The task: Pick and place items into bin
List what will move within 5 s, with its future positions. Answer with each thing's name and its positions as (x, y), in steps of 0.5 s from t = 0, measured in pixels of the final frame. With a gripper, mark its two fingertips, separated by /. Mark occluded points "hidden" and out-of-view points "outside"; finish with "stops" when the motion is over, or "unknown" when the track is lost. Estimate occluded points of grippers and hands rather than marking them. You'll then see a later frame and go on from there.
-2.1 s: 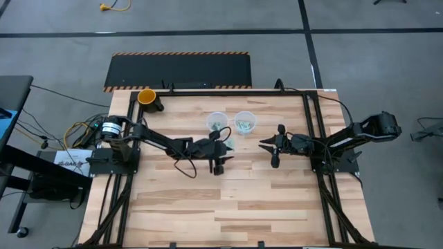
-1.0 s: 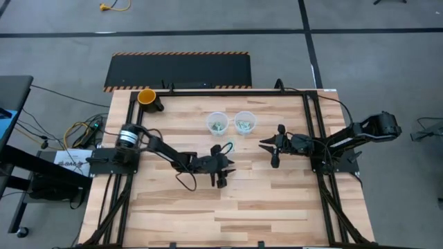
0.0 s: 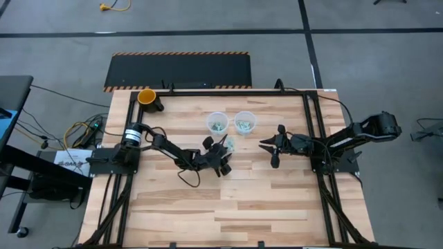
small teal packet: (229, 145) (228, 147) (228, 147) (228, 147) (228, 147) (229, 151) (229, 156) stops
robot's left gripper: (229, 148)/(232, 153) (230, 155)/(231, 156) (232, 158)/(233, 159) (232, 149)/(234, 153) (230, 150)/(232, 154) (229, 158)/(229, 158) (229, 163)/(229, 163) (231, 164)/(231, 164) (231, 161)/(232, 165) (229, 160)/(231, 166) (230, 164)/(230, 164)

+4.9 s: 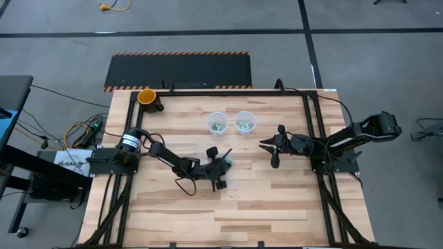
small teal packet: (228, 160) (227, 151) hidden hidden hidden (219, 127) stops
robot's left gripper: (230, 165)/(230, 165) (232, 155)/(232, 155) (224, 131)/(224, 131) (222, 122)/(222, 122) (221, 121)/(223, 125) (220, 126)/(222, 130) (207, 126)/(210, 131) (176, 134)/(177, 138) (174, 137)/(174, 141) (173, 134)/(175, 138) (172, 132)/(174, 136)
robot's right gripper: (259, 145)/(259, 142) (259, 145)/(259, 142) (259, 145)/(259, 142) (259, 145)/(259, 142) (259, 145)/(259, 142) (258, 148)/(259, 145) (258, 149)/(258, 146) (258, 149)/(258, 145) (261, 146)/(261, 143) (273, 145)/(273, 141) (279, 135)/(280, 132)

